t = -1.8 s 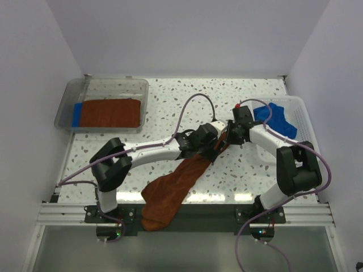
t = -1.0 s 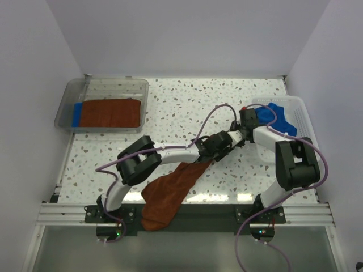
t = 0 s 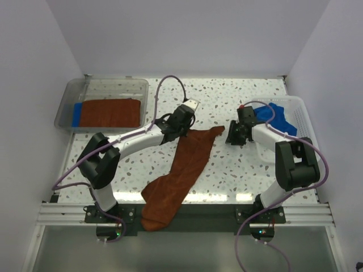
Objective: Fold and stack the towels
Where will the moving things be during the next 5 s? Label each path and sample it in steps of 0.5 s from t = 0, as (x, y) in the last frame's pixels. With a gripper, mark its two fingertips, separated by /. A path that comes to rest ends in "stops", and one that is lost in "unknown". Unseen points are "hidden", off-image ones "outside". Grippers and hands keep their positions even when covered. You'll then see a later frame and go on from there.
brown towel: (179, 176) (179, 175) (177, 175) (172, 172) (170, 168) (170, 166) (169, 166) (169, 166) (169, 165) (168, 164) (170, 160)
robot's left gripper: (183, 128)/(183, 128) (182, 134)/(182, 134) (175, 131)/(175, 131) (169, 124)/(169, 124) (179, 127)/(179, 127) (164, 123)/(164, 123) (163, 123)/(163, 123) (161, 120)/(161, 120) (161, 119)/(161, 119) (159, 117)/(159, 117) (158, 117)/(158, 117)
robot's right gripper: (226, 142)/(230, 143) (214, 116)/(223, 118) (214, 130)/(220, 130) (214, 130)/(222, 131) (215, 119)/(223, 120) (198, 122)/(206, 121) (199, 135)/(207, 129) (192, 139)/(196, 129) (189, 138)/(192, 128) (186, 133)/(186, 133) (197, 128)/(197, 128)

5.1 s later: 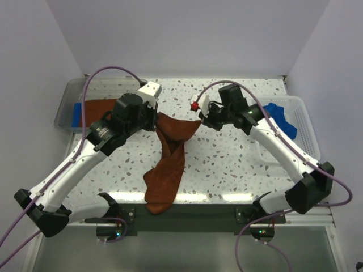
brown towel: (170, 159) (179, 155) (178, 156) (179, 156) (180, 151) (181, 145) (183, 139) (188, 133) (193, 129) (192, 140) (192, 131)
robot's left gripper: (159, 116)/(159, 116) (160, 117)/(160, 117) (165, 118)/(165, 118) (165, 115)/(165, 115) (165, 115)/(165, 115) (164, 113)/(164, 113) (158, 78)/(158, 78) (135, 52)/(135, 52) (126, 63)/(126, 63) (158, 77)/(158, 77) (158, 73)/(158, 73)
robot's right gripper: (203, 123)/(203, 123) (213, 122)/(213, 122) (206, 121)/(207, 120) (211, 120)/(217, 117) (211, 123)/(216, 121) (212, 122)/(212, 122) (223, 73)/(223, 73) (250, 64)/(250, 64) (267, 67)/(267, 67) (229, 75)/(229, 75) (220, 78)/(220, 78)

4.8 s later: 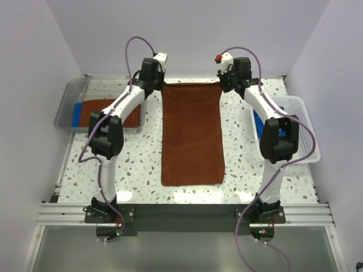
brown towel: (192, 135) (192, 126) (193, 129) (194, 128) (193, 120) (193, 117) (193, 126) (194, 133) (195, 137) (194, 140) (194, 143)
robot's left gripper: (161, 83)/(161, 83) (158, 85)/(158, 85) (159, 86)/(159, 86) (162, 107)/(162, 107) (159, 75)/(159, 75) (157, 70)/(157, 70) (158, 93)/(158, 93) (160, 112)/(160, 112) (162, 118)/(162, 118) (159, 131)/(159, 131) (163, 159)/(163, 159)
robot's right gripper: (221, 85)/(221, 85) (219, 85)/(219, 85) (225, 89)/(225, 89) (227, 102)/(227, 102) (228, 74)/(228, 74) (223, 62)/(223, 62) (223, 84)/(223, 84) (228, 102)/(228, 101) (230, 108)/(230, 108) (230, 121)/(230, 121) (229, 146)/(229, 146)

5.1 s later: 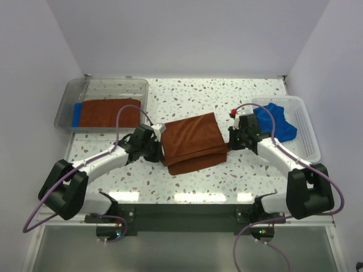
robot's left gripper: (163, 159)/(163, 159) (166, 151)/(166, 151) (156, 168)/(167, 171) (159, 153)/(170, 154) (163, 140)/(168, 141) (163, 125)/(173, 127) (147, 117)/(162, 119) (138, 131)/(153, 134) (138, 130)/(153, 133) (149, 141)/(162, 144) (159, 152)/(171, 153)
robot's right gripper: (229, 145)/(230, 145) (231, 131)/(232, 131) (232, 147)/(237, 147) (224, 137)/(231, 137) (214, 145)/(219, 144) (221, 143)/(229, 144) (222, 158)/(229, 162) (217, 149)/(217, 149) (220, 148)/(227, 149) (229, 148)/(236, 150) (227, 155)/(234, 157)

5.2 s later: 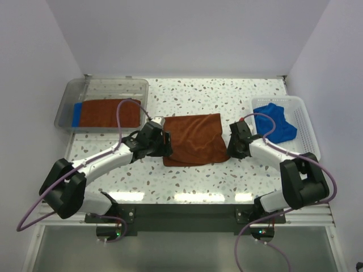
brown towel: (193, 141) (193, 141) (193, 141) (193, 141) (194, 141) (195, 144) (195, 144) (195, 144) (195, 144) (194, 142) (192, 131)
robot's left gripper: (160, 152)/(172, 152) (162, 153)/(173, 152) (173, 147)/(181, 147) (176, 151)/(177, 151) (175, 155)/(176, 155) (163, 176)/(173, 179) (165, 180)/(175, 178) (170, 177)/(177, 175) (174, 176)/(177, 174) (172, 149)/(172, 149) (156, 96)/(156, 96)
robot's right gripper: (228, 154)/(232, 156) (232, 155)/(232, 155) (230, 158)/(230, 158) (230, 159)/(230, 159) (230, 158)/(230, 158) (229, 158)/(229, 158) (228, 158)/(228, 158) (228, 158)/(228, 158) (228, 158)/(228, 158) (229, 144)/(229, 144) (225, 99)/(225, 99)

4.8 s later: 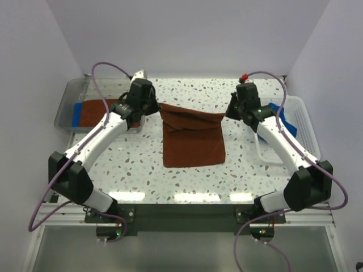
brown towel: (193, 137) (192, 120) (191, 120) (191, 125) (191, 132) (191, 134) (191, 137) (191, 139) (191, 139) (191, 141) (192, 144)
robot's left gripper: (159, 106)/(159, 106) (158, 74)/(158, 74) (160, 59)/(160, 59) (159, 88)/(159, 88) (159, 105)/(159, 105) (157, 107)/(157, 107) (162, 156)/(162, 156) (163, 165)/(163, 165) (163, 165)/(163, 165) (164, 161)/(164, 161) (165, 172)/(166, 172)
robot's right gripper: (227, 112)/(227, 112) (224, 71)/(224, 71) (227, 55)/(227, 55) (225, 88)/(225, 88) (229, 103)/(229, 103) (230, 106)/(230, 106) (231, 144)/(231, 144) (229, 156)/(229, 156) (229, 156)/(229, 156) (230, 150)/(230, 150) (229, 159)/(229, 159)

